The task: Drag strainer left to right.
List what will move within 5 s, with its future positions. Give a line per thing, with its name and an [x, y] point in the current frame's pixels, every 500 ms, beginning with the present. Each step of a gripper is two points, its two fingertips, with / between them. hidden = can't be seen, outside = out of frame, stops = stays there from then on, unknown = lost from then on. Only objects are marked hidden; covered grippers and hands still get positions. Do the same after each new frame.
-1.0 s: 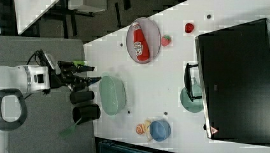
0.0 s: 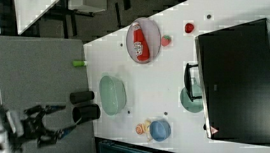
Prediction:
green oval strainer: [113, 95] [113, 95] [113, 95] [113, 95] [113, 95] [114, 95] [118, 95] [124, 94] [131, 93] [145, 91] [159, 89]
black two-finger gripper: [66, 107]/[76, 126] [81, 100]/[88, 118] [96, 94]/[100, 110] [108, 91]/[110, 105] [116, 91]/[119, 106] [117, 87]/[120, 103] [121, 85]/[124, 101] [128, 84]/[130, 101] [136, 83]/[137, 101] [152, 80]/[153, 99] [168, 77]/[168, 98]

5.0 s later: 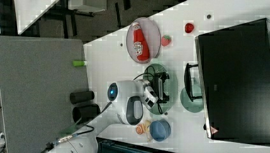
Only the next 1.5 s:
black two-finger gripper: [169, 77]/[170, 98] [162, 78]/[163, 98] [149, 80]/[151, 100] [139, 81]/[143, 101]

